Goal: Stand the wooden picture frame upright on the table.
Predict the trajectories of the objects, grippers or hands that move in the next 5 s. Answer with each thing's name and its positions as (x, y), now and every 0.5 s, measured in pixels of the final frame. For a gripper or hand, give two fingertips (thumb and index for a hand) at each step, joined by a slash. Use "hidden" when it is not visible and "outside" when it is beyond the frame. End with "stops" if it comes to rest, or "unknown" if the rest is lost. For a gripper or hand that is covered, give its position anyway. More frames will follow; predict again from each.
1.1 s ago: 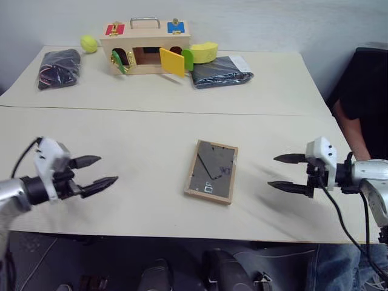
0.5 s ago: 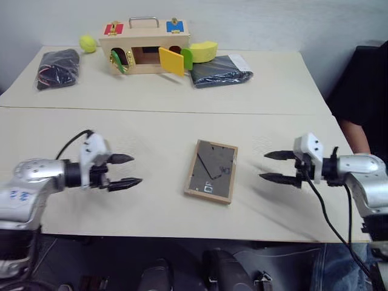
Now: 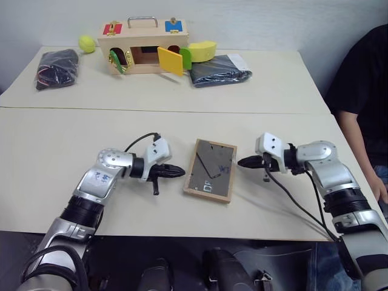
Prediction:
wooden picture frame: (212, 172) (212, 170) (212, 172) (202, 169) (199, 160) (194, 155) (195, 155) (192, 148) (187, 143) (182, 144) (185, 147)
left gripper: (185, 172)/(185, 173) (173, 180)/(176, 184) (182, 180)/(185, 179) (187, 179)/(193, 176) (191, 179)/(195, 177) (186, 177)/(189, 176) (185, 176)/(188, 175) (182, 170)/(185, 168) (176, 165)/(179, 162) (158, 160)/(163, 163) (118, 151)/(129, 174)
right gripper: (238, 162)/(238, 164) (235, 159)/(236, 161) (234, 178)/(235, 179) (222, 183)/(223, 185) (225, 168)/(225, 179) (217, 143)/(214, 169) (215, 136)/(209, 165) (222, 134)/(220, 159) (206, 130)/(207, 147) (194, 127)/(196, 137) (196, 139)/(197, 149)
human hand: (386, 195)/(383, 204) (387, 196)/(384, 206) (387, 198)/(384, 208) outside (387, 197)/(384, 207) outside (387, 196)/(384, 206) (385, 192)/(385, 201) (382, 189)/(383, 198) (380, 186)/(380, 195) (382, 190)/(383, 199)

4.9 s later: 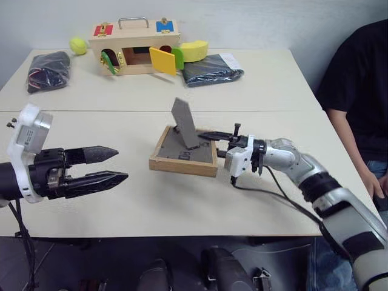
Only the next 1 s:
wooden picture frame: (185, 149) (184, 139) (188, 145)
left gripper: (119, 152)/(129, 175) (116, 145)/(133, 170) (118, 143)/(133, 168)
right gripper: (198, 135)/(199, 145) (192, 155)/(189, 162) (196, 159)/(195, 178)

